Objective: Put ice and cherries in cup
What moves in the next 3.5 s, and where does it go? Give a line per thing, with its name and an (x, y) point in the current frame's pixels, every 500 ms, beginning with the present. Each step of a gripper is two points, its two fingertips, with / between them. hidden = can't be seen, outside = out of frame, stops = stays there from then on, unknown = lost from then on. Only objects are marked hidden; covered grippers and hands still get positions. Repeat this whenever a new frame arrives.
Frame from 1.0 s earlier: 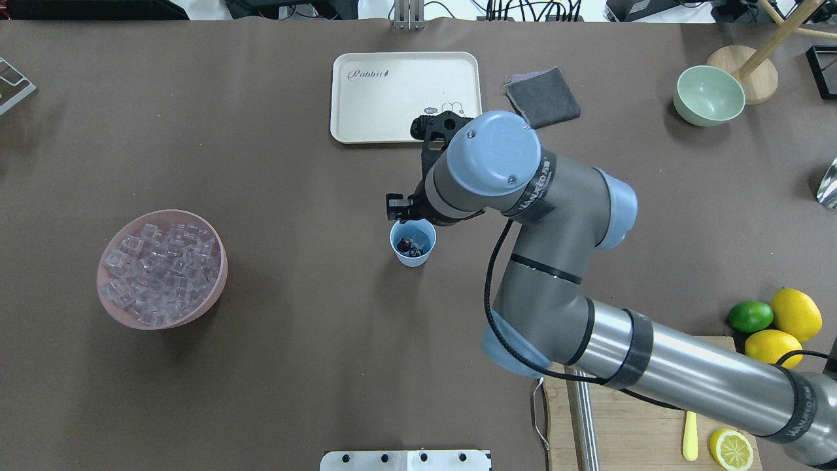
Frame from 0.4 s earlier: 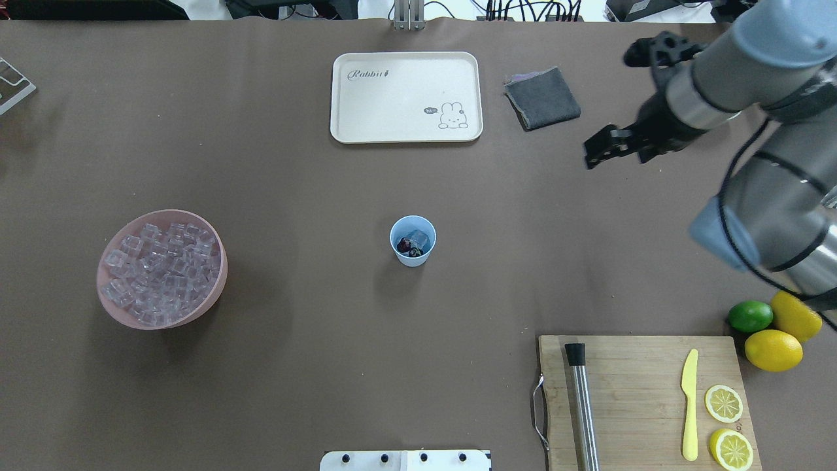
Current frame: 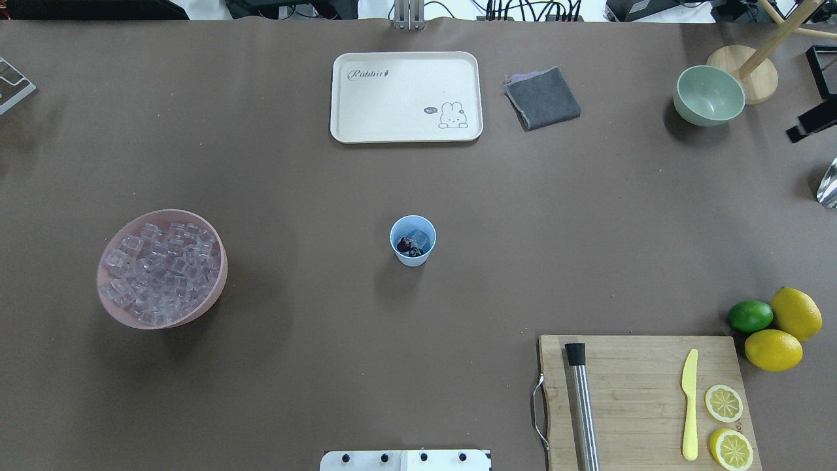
robot's right gripper: (788, 139)/(835, 126) outside outside outside outside outside outside outside

